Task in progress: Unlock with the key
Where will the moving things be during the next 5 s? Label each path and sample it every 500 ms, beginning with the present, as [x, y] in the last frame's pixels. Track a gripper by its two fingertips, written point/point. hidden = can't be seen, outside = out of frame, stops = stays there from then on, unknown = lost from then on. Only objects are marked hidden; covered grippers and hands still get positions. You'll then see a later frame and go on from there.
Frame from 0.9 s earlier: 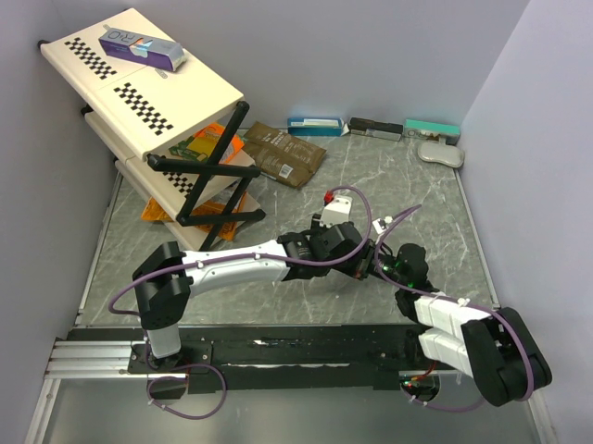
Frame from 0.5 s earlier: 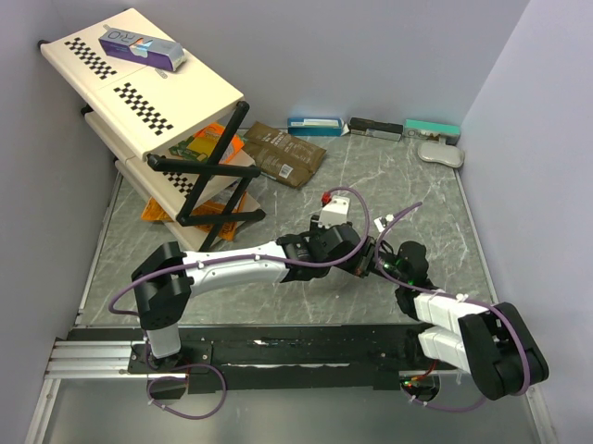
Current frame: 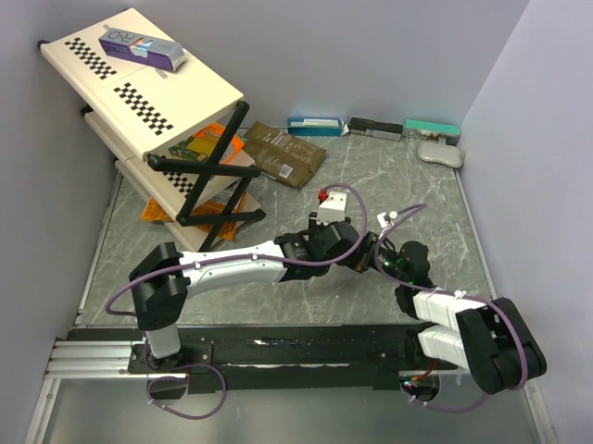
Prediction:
orange padlock: hidden hidden hidden [335, 224] [335, 223] [329, 231] [323, 241] [316, 256] [311, 264] stops
black-headed keys: hidden hidden hidden [332, 256] hidden hidden [311, 266] [304, 281] [298, 289] [294, 280] [294, 285]
robot's left gripper: [325, 238]/[343, 241] [330, 237]/[347, 240] [333, 239]/[350, 241] [330, 236]/[346, 239] [330, 234]/[346, 237] [335, 229]/[350, 230] [316, 242]/[331, 245] [305, 262]/[313, 271] [306, 264]/[312, 274] [305, 260]/[312, 270] [303, 259]/[311, 269]
robot's right gripper: [330, 249]/[330, 249] [335, 245]/[335, 245] [338, 245]/[338, 245] [334, 245]/[334, 245] [333, 243]/[333, 243] [340, 238]/[345, 236] [349, 233]/[362, 231] [335, 239]/[346, 231] [321, 245]/[334, 235] [312, 249]/[327, 248] [310, 245]/[323, 246]

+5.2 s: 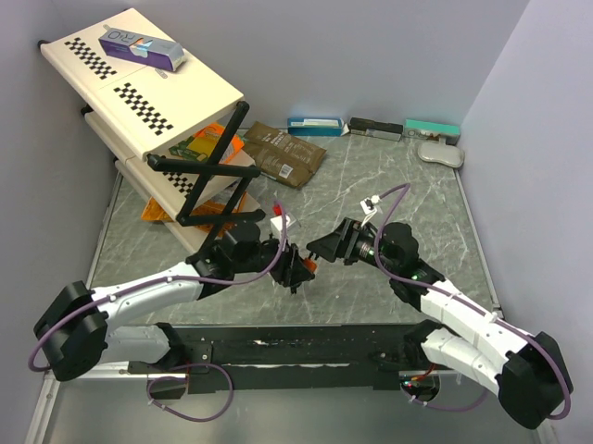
orange padlock: [310, 264] [314, 269] hidden hidden hidden hidden hidden hidden hidden [292, 257] [292, 257]
black-headed keys: [295, 287] [298, 292] [293, 300] [287, 307] [288, 306] [289, 296] [289, 287] stops
robot's left gripper: [306, 264]/[314, 274] [311, 270]/[320, 280] [299, 268]/[311, 275] [288, 288]/[302, 293] [288, 284]/[303, 289] [287, 267]/[301, 271] [285, 261]/[300, 266] [280, 255]/[302, 262] [288, 242]/[316, 251] [287, 214]/[315, 224] [281, 191]/[307, 206]
robot's right gripper: [307, 245]/[320, 246] [300, 245]/[311, 248] [307, 244]/[321, 247] [326, 236]/[345, 240] [330, 238]/[349, 242] [333, 239]/[352, 243] [333, 239]/[352, 243] [334, 238]/[353, 243] [336, 236]/[357, 241] [354, 230]/[375, 237] [365, 228]/[390, 227]

